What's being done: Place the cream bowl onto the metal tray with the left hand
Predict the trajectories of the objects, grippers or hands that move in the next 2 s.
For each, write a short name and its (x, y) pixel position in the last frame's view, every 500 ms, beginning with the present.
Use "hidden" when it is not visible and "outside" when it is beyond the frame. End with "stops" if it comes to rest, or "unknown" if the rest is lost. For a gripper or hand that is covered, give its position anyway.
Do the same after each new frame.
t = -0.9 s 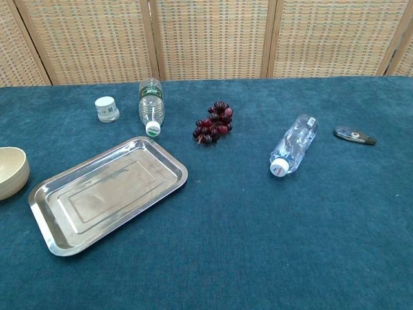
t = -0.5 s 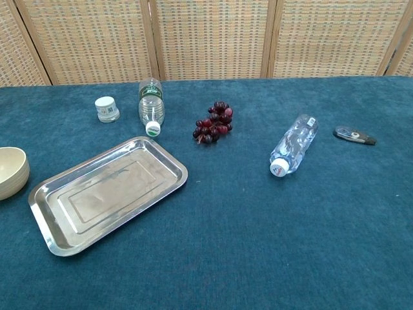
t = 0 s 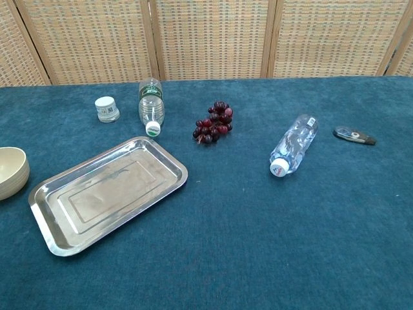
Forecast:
cream bowl: (1, 173) (1, 173) (1, 173) (1, 151) (48, 147)

